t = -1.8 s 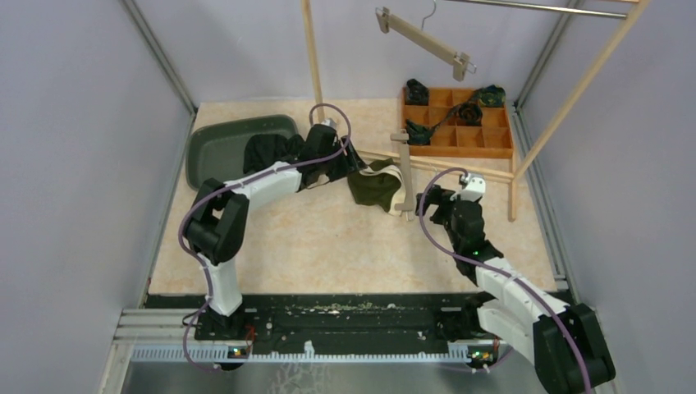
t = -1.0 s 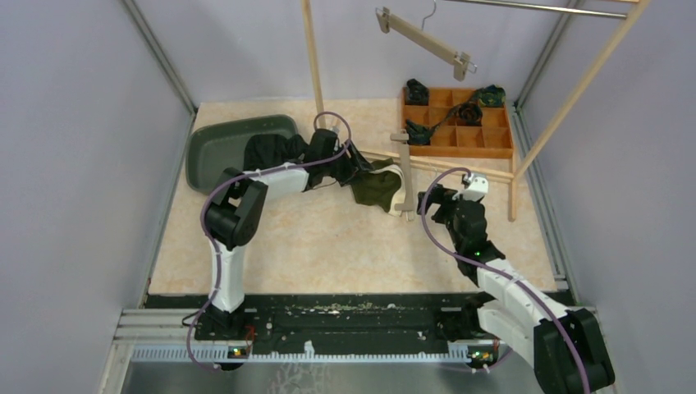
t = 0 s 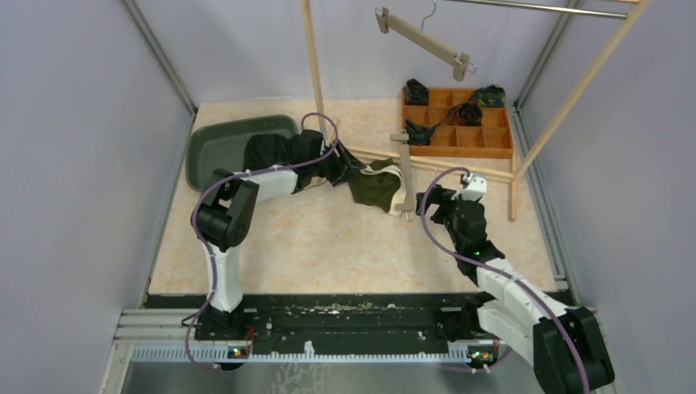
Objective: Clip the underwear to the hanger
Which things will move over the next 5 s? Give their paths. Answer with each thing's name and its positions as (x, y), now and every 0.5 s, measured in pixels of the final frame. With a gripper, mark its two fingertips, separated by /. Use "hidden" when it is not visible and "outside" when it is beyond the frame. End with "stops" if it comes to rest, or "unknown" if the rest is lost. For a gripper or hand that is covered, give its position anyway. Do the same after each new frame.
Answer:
olive green underwear: (377, 186) (377, 186) (377, 186) (360, 173) (354, 161) (365, 157) (375, 152) (376, 155) (377, 159) (377, 162) (371, 201)
wooden clip hanger: (406, 174) (406, 174) (406, 174) (395, 170) (384, 166) (382, 167) (380, 168) (382, 172) (384, 176) (387, 180) (393, 212)
wooden clip hanger: (425, 40) (425, 40) (425, 38) (425, 38) (425, 38) (425, 38) (425, 38) (425, 38) (425, 38) (424, 38) (424, 63)
wooden clothes rack: (457, 93) (457, 93) (457, 91) (457, 91) (457, 91) (457, 91) (457, 91) (457, 92) (457, 92) (457, 92) (456, 111)
robot's left gripper: (355, 177)/(365, 167) (360, 174)/(368, 165) (370, 166)/(370, 166) (371, 146)/(371, 146) (374, 133)/(381, 129) (361, 152)/(373, 145) (362, 177)/(374, 171) (360, 179)/(372, 173) (358, 178)/(370, 173) (370, 196)/(382, 192) (381, 238)/(394, 235)
robot's right gripper: (419, 193)/(447, 199) (419, 194)/(447, 199) (420, 194)/(447, 199) (415, 191)/(442, 196) (405, 185)/(428, 190) (398, 182)/(420, 186) (402, 177)/(424, 180) (404, 179)/(427, 182) (404, 181)/(427, 184) (405, 182)/(428, 184) (411, 179)/(435, 183)

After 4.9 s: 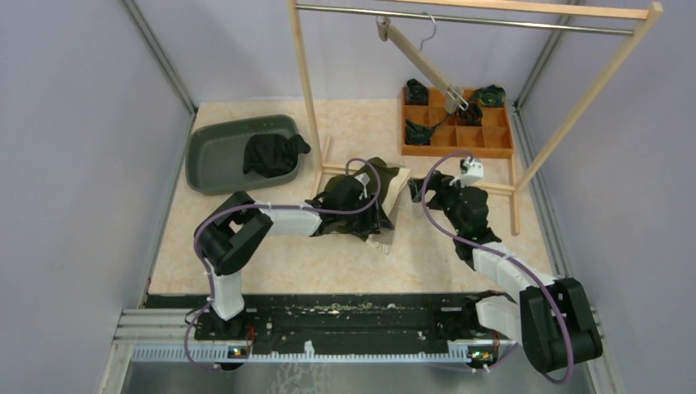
olive green underwear: (372, 199) (363, 213) (360, 215) (357, 214) (360, 203) (366, 185) (370, 171) stops
wooden clip hanger: (394, 211) (392, 218) (391, 220) (390, 220) (389, 211) (390, 196) (394, 181) stops
wooden clip hanger: (423, 62) (429, 70) (425, 72) (413, 74) (416, 63) (422, 45) (423, 28) stops
wooden clothes rack: (457, 110) (454, 116) (445, 118) (438, 118) (445, 111) (454, 99) (459, 87) stops
robot's left gripper: (381, 233)/(394, 229) (383, 230)/(397, 227) (350, 200)/(366, 195) (338, 204)/(354, 198) (347, 186)/(362, 180) (359, 164)/(373, 158) (358, 160)/(372, 154) (344, 140)/(359, 134) (337, 152)/(351, 145) (334, 158)/(349, 150) (328, 160)/(349, 149)
robot's right gripper: (410, 180)/(434, 184) (409, 182)/(432, 185) (408, 187)/(430, 191) (410, 195)/(432, 203) (419, 184)/(440, 194) (429, 166)/(448, 178) (430, 157)/(447, 169) (415, 152)/(432, 160) (398, 158)/(414, 164) (390, 176)/(405, 181) (385, 180)/(400, 186)

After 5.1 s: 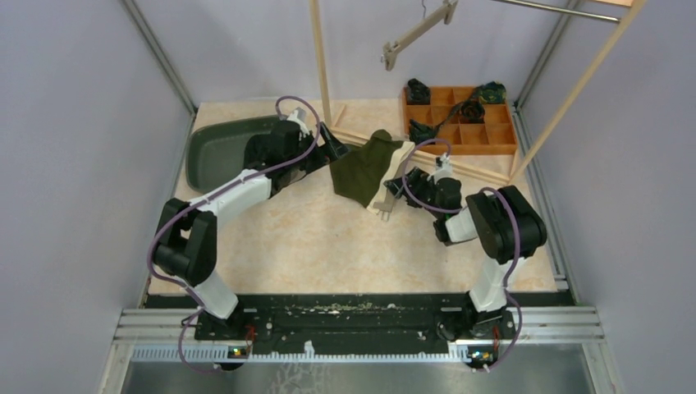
olive green underwear: (369, 171) (369, 171) (367, 170) (362, 172) (357, 175) (360, 200) (370, 206) (376, 215) stops
wooden clip hanger: (394, 181) (393, 180) (391, 178) (389, 176) (386, 174) (386, 192) (404, 207) (410, 220) (415, 225) stops
robot's left gripper: (329, 160)/(349, 150) (330, 165)/(350, 154) (330, 165)/(349, 154) (330, 165)/(349, 154) (327, 157)/(347, 147) (329, 150)/(347, 141) (339, 175)/(356, 165) (370, 190)/(386, 181) (364, 200)/(381, 190) (354, 205)/(372, 195) (344, 208)/(363, 198)
robot's right gripper: (385, 182)/(400, 188) (381, 181)/(394, 187) (382, 181)/(389, 185) (385, 180)/(386, 180) (383, 179)/(384, 179) (383, 198)/(384, 198) (400, 212)/(402, 212) (408, 226)/(409, 226) (403, 223)/(422, 230) (409, 206)/(431, 213) (422, 192)/(445, 201)

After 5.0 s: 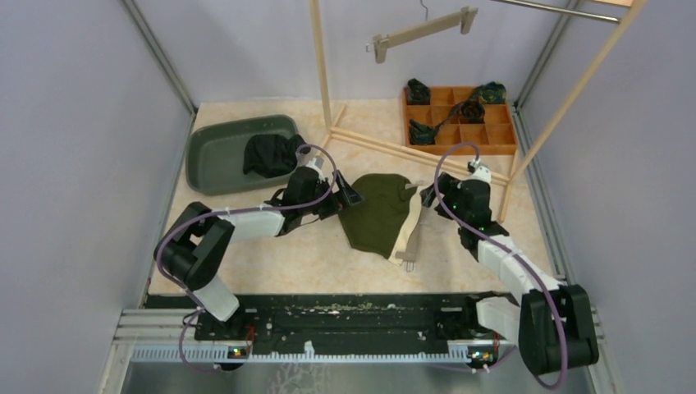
olive green underwear: (380, 216) (380, 216) (380, 216) (373, 218) (368, 218) (367, 218) (365, 218) (359, 219) stops
wooden clip hanger: (415, 225) (415, 225) (415, 225) (413, 225) (410, 224) (410, 224) (407, 224) (402, 222) stops
robot's left gripper: (344, 208)/(363, 198) (354, 186)/(373, 177) (365, 186)/(385, 178) (354, 189)/(375, 179) (346, 191)/(367, 181) (346, 191)/(367, 181) (345, 191)/(366, 181) (334, 196)/(356, 185) (329, 196)/(350, 186) (321, 207)/(342, 195) (328, 189)/(348, 177)
robot's right gripper: (422, 192)/(445, 201) (419, 187)/(441, 196) (420, 183)/(441, 192) (415, 180)/(436, 189) (409, 182)/(428, 190) (407, 183)/(419, 188) (406, 179)/(406, 180) (396, 177)/(397, 177) (374, 176)/(375, 176) (366, 184)/(366, 184) (360, 184)/(360, 184)

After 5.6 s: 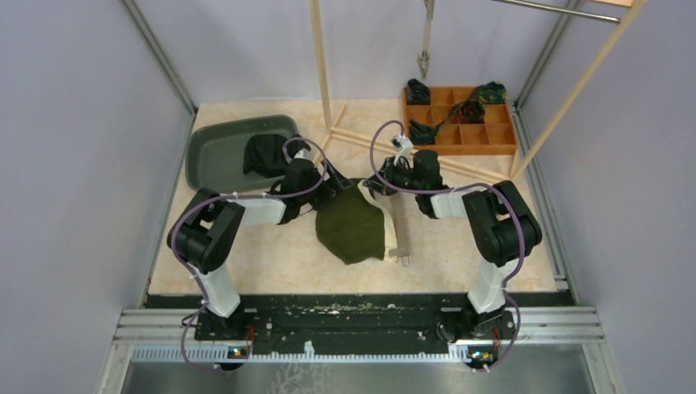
robot's left gripper: (332, 196)/(350, 183) (319, 208)/(339, 194) (317, 195)/(339, 182) (333, 184)/(353, 172) (340, 185)/(359, 174) (340, 185)/(359, 173) (346, 180)/(363, 169) (357, 180)/(368, 167) (368, 178)/(373, 168) (378, 171)/(381, 164) (382, 172)/(383, 170)
robot's right gripper: (363, 183)/(363, 183) (365, 180)/(367, 180) (378, 172)/(391, 172) (387, 185)/(401, 186) (389, 194)/(398, 194) (390, 198)/(395, 199) (392, 198)/(393, 198) (397, 182)/(398, 182) stops

